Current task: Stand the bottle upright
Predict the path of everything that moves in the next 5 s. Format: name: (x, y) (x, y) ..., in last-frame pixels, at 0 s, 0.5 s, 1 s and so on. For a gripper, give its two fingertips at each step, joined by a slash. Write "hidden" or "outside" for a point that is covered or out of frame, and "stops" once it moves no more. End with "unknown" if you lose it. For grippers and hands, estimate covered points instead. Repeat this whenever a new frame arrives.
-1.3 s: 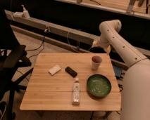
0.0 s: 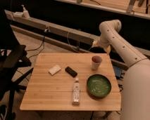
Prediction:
robot gripper: (92, 47)/(109, 54) (93, 48)/(107, 54) (94, 50)/(106, 55) (95, 51)/(105, 55) (95, 52)/(104, 55) (96, 54)/(103, 55) (97, 54)/(102, 55) (96, 54)/(102, 56) (97, 57)/(103, 59) (91, 60)/(98, 62) (85, 63)/(92, 65)

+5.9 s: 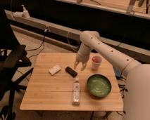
robot gripper: (75, 69)/(82, 70) (77, 69)/(84, 71) (76, 69)/(83, 70) (72, 67)/(87, 71) (69, 70)/(87, 74) (68, 75)/(85, 78) (67, 79)/(83, 81) (71, 81)/(77, 81) (70, 82)/(77, 83) (69, 82)/(77, 84) (68, 83)/(77, 84)

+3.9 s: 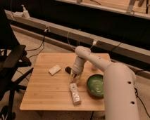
clear plastic bottle with white cap: (75, 92) (75, 93) (74, 93) (74, 94) (74, 94) (74, 95) (73, 95) (73, 95) (73, 96) (72, 95) (72, 92)
robot gripper: (70, 82)/(77, 83) (69, 82)/(77, 84) (68, 83)/(77, 84) (67, 83)/(77, 84) (66, 83)/(78, 85) (65, 83)/(78, 85) (64, 83)/(78, 86) (63, 84)/(78, 86) (62, 84)/(78, 86) (62, 82)/(78, 85) (62, 80)/(77, 82)

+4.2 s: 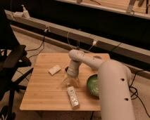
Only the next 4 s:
clear plastic bottle with white cap: (73, 96) (72, 94) (71, 91) (71, 89) (70, 86) (70, 84) (69, 82) (68, 79) (68, 78)
robot gripper: (61, 84)/(79, 87) (62, 81)/(78, 84) (63, 79)/(77, 81) (64, 77)/(76, 79) (64, 74)/(75, 76) (65, 72)/(74, 73) (66, 70)/(74, 71) (67, 67)/(73, 68) (67, 66)/(72, 67)

